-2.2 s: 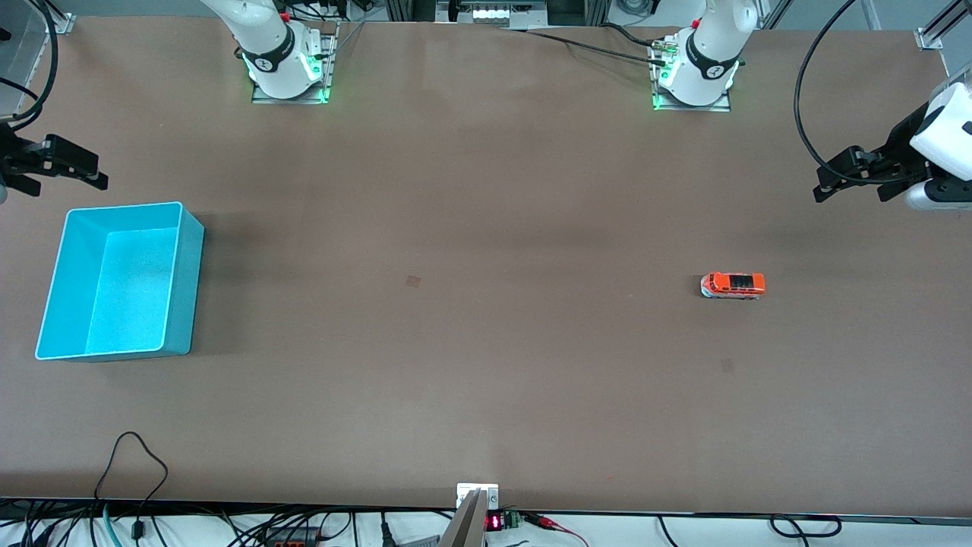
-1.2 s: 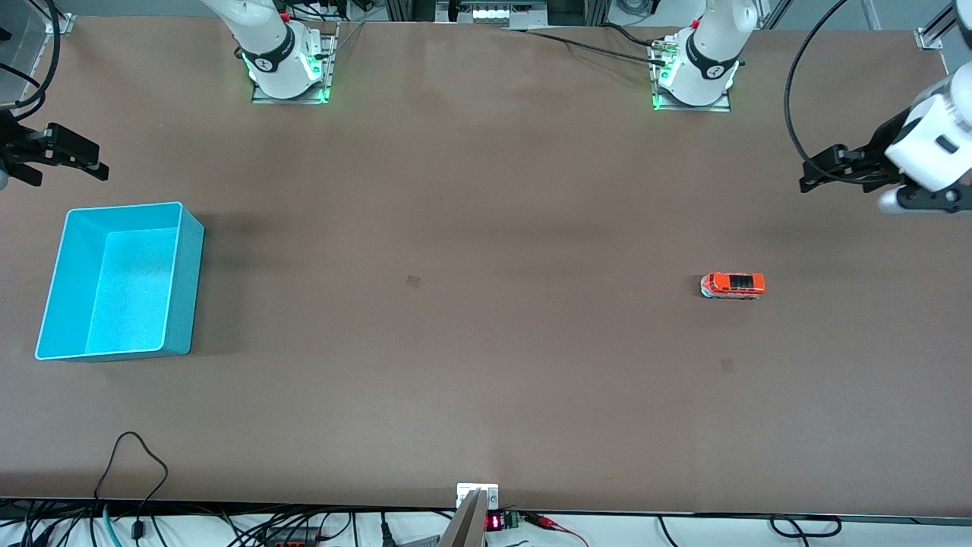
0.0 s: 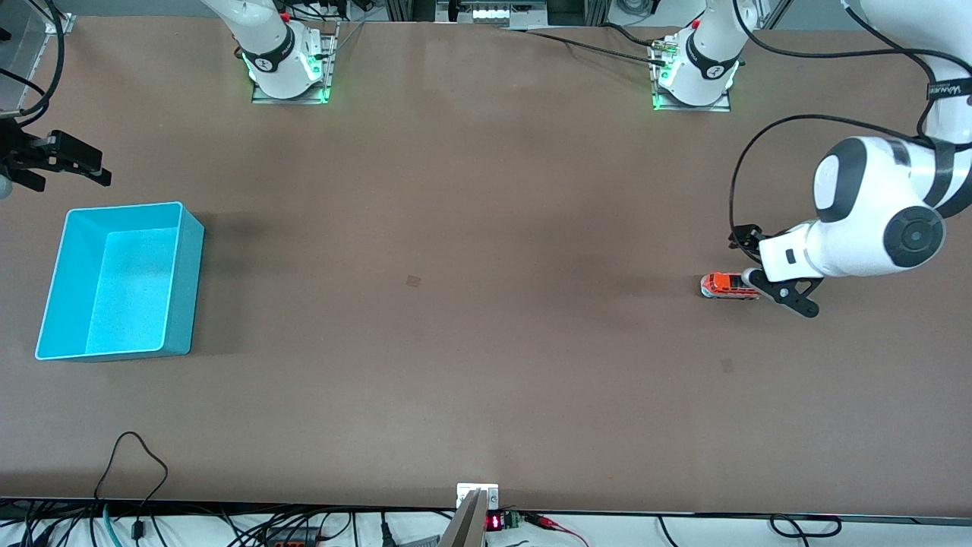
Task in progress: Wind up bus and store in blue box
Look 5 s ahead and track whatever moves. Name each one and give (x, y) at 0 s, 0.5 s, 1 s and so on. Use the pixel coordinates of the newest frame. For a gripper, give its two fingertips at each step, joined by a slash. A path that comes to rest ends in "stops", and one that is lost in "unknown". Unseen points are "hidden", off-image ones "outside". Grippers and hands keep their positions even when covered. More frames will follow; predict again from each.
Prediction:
orange toy bus: (732, 286) (732, 286) (732, 286) (732, 286) (732, 286) (732, 285) (732, 284) (736, 284) (762, 284) (797, 282) (800, 279)
robot's left gripper: (733, 244)/(772, 266) (742, 260)/(764, 298) (748, 267)/(757, 308) (736, 267)/(745, 305) (730, 264)/(736, 302) (731, 265)/(737, 298) (732, 273)/(736, 293) (732, 273)/(735, 293) (758, 272)/(763, 293) (802, 273)/(806, 293) (805, 260)/(808, 291)

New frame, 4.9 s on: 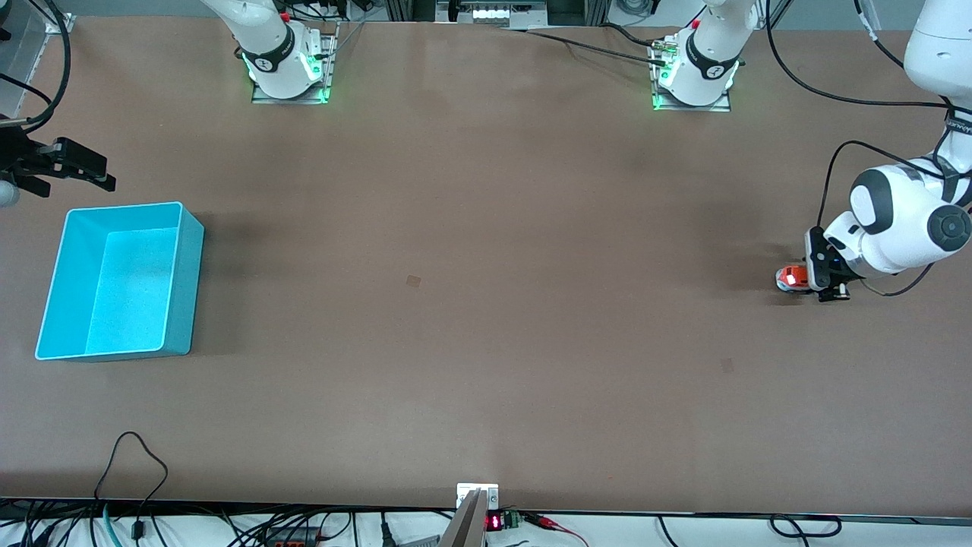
orange toy bus: (808, 280) (736, 278) (654, 276) (498, 275) (334, 273) (298, 273) (261, 273) (229, 273) stops
robot's left gripper: (806, 263)/(810, 290) (820, 252)/(818, 294) (808, 263)/(805, 308) (770, 272)/(779, 319) (723, 271)/(753, 313) (790, 294)/(843, 326) (841, 291)/(907, 305) (855, 251)/(916, 248) (844, 239)/(902, 235) (843, 213)/(902, 210) (841, 205)/(900, 204)
robot's right gripper: (51, 191)/(110, 186) (51, 191)/(110, 186) (52, 192)/(112, 187) (61, 199)/(119, 194) (69, 204)/(126, 199) (69, 205)/(125, 201) (100, 211)/(152, 201) (133, 230)/(179, 217) (163, 261)/(200, 235) (191, 277)/(212, 239) (210, 283)/(221, 245)

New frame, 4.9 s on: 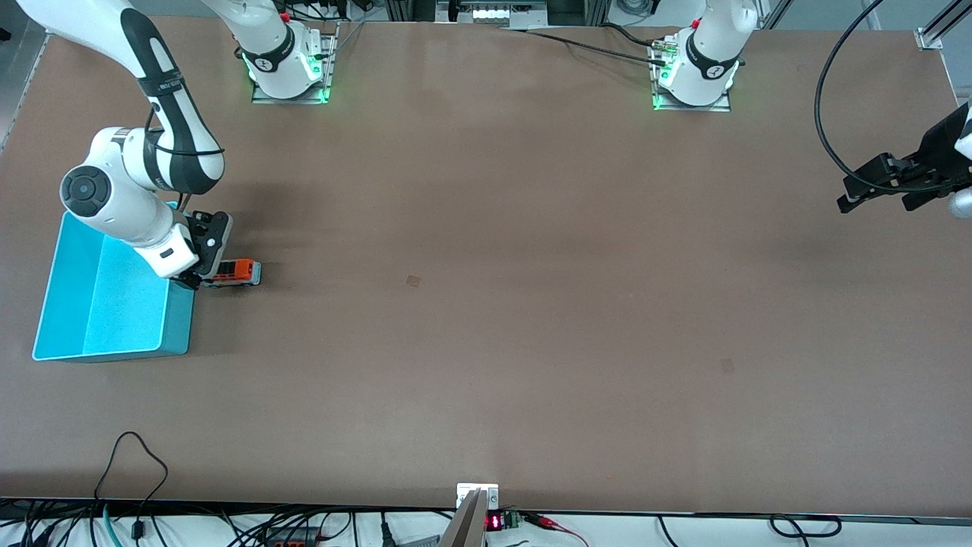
orange toy bus: (229, 273) (229, 273) (229, 273) (228, 278) (214, 287) (183, 282) (149, 264) (130, 254) stops
robot's left gripper: (843, 207)/(903, 205) (827, 195)/(886, 194) (824, 194)/(884, 194) (824, 197)/(884, 197) (826, 204)/(886, 204) (826, 206)/(885, 206) stops
robot's right gripper: (208, 281)/(222, 243) (219, 288)/(228, 250) (227, 292)/(234, 256) (224, 290)/(233, 270) (202, 297)/(220, 279) (175, 295)/(198, 281) (136, 266)/(160, 262) (126, 254)/(148, 253) (119, 261)/(143, 259) (119, 265)/(142, 263) (106, 265)/(144, 261)

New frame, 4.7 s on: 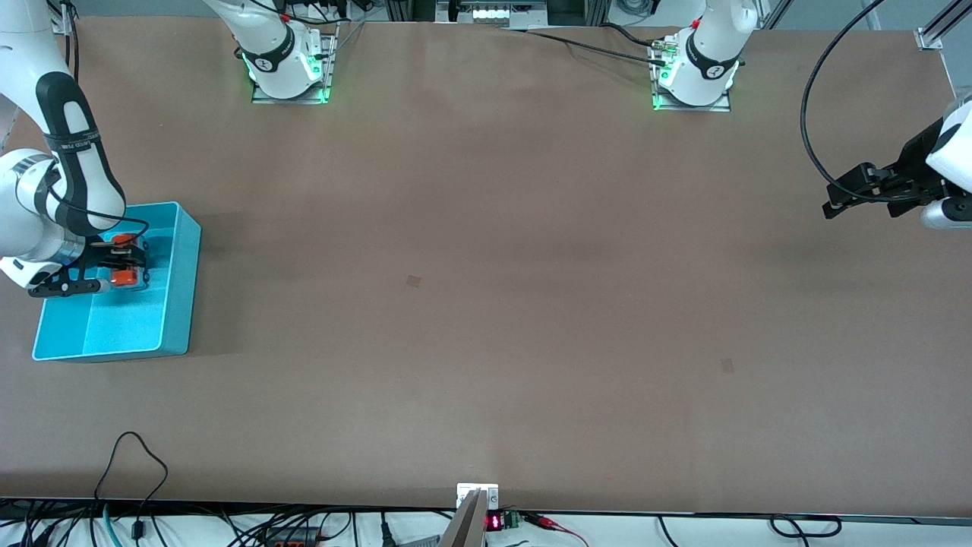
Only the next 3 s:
robot's right gripper: (118, 265)/(143, 263) (97, 271)/(139, 266) (66, 280)/(113, 269) (51, 262)/(105, 248) (54, 225)/(117, 212) (71, 224)/(133, 212) (76, 216)/(139, 206)

